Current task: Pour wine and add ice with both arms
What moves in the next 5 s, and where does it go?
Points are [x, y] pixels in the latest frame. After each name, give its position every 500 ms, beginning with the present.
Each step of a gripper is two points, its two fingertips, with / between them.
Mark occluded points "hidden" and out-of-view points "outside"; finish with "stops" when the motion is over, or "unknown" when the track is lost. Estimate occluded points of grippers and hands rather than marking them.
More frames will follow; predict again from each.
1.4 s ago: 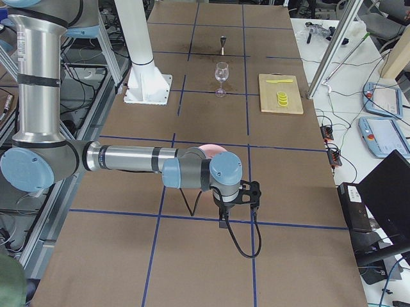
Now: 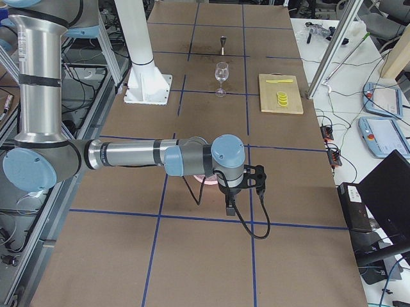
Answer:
robot's left gripper: outside [224, 3]/[224, 7] [215, 20]/[216, 25] [207, 30]/[208, 36] [208, 33]/[210, 39] [213, 36]/[215, 42] [216, 41]/[218, 48] [217, 44]/[219, 50] [219, 43]/[221, 49] [221, 43]/[223, 50] [222, 44]/[224, 50]
robot's right gripper: [231, 187]/[231, 210] [232, 184]/[232, 207] [233, 179]/[234, 202] [236, 157]/[234, 178] [234, 142]/[230, 162] [231, 137]/[227, 156] [229, 136]/[225, 154] stops

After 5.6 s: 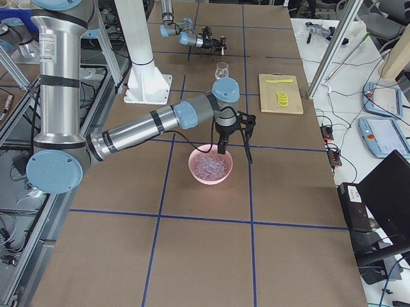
steel jigger: [223, 45] [225, 41] [228, 35] [231, 32] [234, 30] [234, 31] [234, 35] [229, 41] [224, 47] stops
robot's left gripper: [224, 45]/[225, 49] [227, 42]/[228, 43] [231, 35]/[231, 37] [233, 29]/[234, 31] [237, 29]/[237, 31] [238, 33]/[238, 35] [237, 36]/[237, 38] [232, 41]/[232, 43] [227, 50]/[226, 53] stops
robot's right gripper: [228, 135]/[223, 152] [227, 134]/[223, 152] [224, 133]/[221, 150] [219, 138]/[216, 155] [213, 144]/[210, 161] [210, 149]/[207, 165] [209, 150]/[206, 166] [209, 152]/[207, 168] [212, 147]/[209, 163] [213, 144]/[210, 160] [213, 144]/[210, 159]

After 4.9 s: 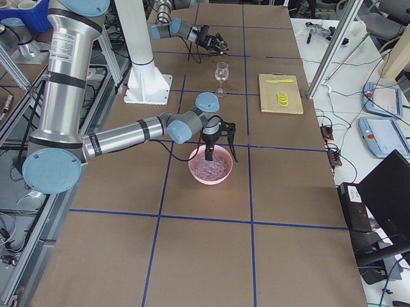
steel jigger: [223, 48] [223, 48] [222, 48] [222, 49] [222, 49] [222, 50] [222, 49] [222, 47] [223, 42] [223, 36] [223, 32]
robot's left gripper: [228, 50]/[227, 54] [229, 50]/[227, 53] [229, 49]/[228, 53] [230, 48]/[228, 52] [230, 49]/[229, 52] [230, 49]/[229, 53] [230, 49]/[229, 52] [230, 48]/[228, 52] [230, 44]/[229, 48] [230, 37]/[228, 41] [228, 33]/[227, 36]
robot's right gripper: [213, 144]/[210, 159] [213, 144]/[210, 159] [213, 143]/[210, 159] [213, 143]/[210, 159] [213, 143]/[210, 159] [213, 143]/[210, 159] [213, 143]/[210, 159] [213, 142]/[210, 158] [215, 142]/[212, 158] [215, 150]/[213, 166] [214, 154]/[212, 169]

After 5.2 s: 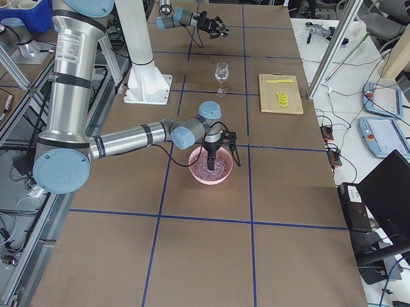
steel jigger: [223, 30] [222, 28] [222, 26] [222, 26] [222, 27] [221, 30] [221, 34] [220, 37] [219, 39] [218, 41] [218, 42]
clear ice cube: [212, 168] [212, 168] [212, 168] [213, 161] [214, 154] [215, 145] [216, 135] [218, 126] [220, 118] [221, 110] [222, 103]
robot's left gripper: [228, 31]/[227, 34] [227, 28]/[226, 31] [227, 26]/[226, 29] [226, 26]/[225, 29] [226, 27]/[225, 29] [224, 34]/[223, 36] [223, 37]/[223, 38] [223, 38]/[223, 39] [222, 39]/[222, 41] [221, 43]/[220, 45] [221, 45]/[221, 46]
robot's right gripper: [213, 155]/[212, 169] [212, 158]/[211, 171] [213, 159]/[212, 169] [213, 162]/[212, 166] [215, 152]/[215, 157] [217, 140]/[217, 145] [219, 129]/[219, 134] [222, 119]/[222, 123] [224, 112]/[223, 117] [226, 102]/[226, 107] [227, 92]/[227, 96]

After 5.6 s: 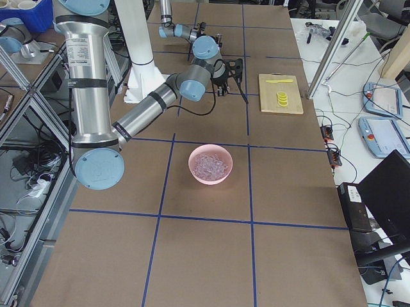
clear ice cube: [223, 95] [222, 92] [222, 88] [220, 84] [220, 81] [220, 79] [222, 74] [223, 69] [221, 65] stops
robot's left gripper: [221, 45]/[221, 46] [221, 44]/[221, 46] [221, 43]/[220, 47] [219, 41]/[218, 48] [217, 40]/[214, 46] [212, 39]/[208, 44] [206, 36]/[201, 41] [200, 34]/[196, 38] [199, 31]/[195, 34] [199, 28]/[195, 31] [200, 27]/[196, 30]
robot's right gripper: [227, 88]/[226, 93] [226, 86]/[226, 91] [224, 82]/[224, 86] [224, 77]/[224, 82] [223, 75]/[224, 79] [223, 73]/[223, 77] [225, 68]/[226, 72] [225, 63]/[226, 67] [223, 60]/[223, 64] stops

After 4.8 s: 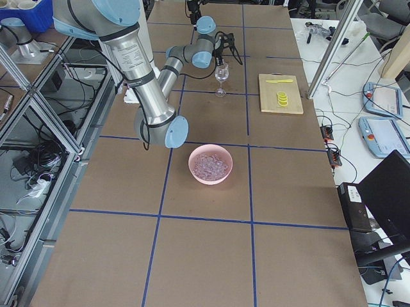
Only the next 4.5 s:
clear ice cube: [220, 65] [221, 68] [221, 71] hidden hidden hidden [222, 77] stops
robot's left gripper: [199, 27]/[195, 31] [201, 26]/[197, 29] [203, 25]/[199, 28] [221, 16]/[217, 21] [239, 6]/[234, 12] outside/[243, 0] outside outside outside outside
robot's right gripper: [221, 60]/[221, 64] [220, 54]/[221, 68] [222, 56]/[223, 70] [232, 65]/[232, 79] [243, 79]/[245, 94] [255, 106]/[260, 121] [256, 144]/[264, 161] [244, 168]/[250, 189] [238, 176]/[243, 198] [238, 178]/[242, 201]

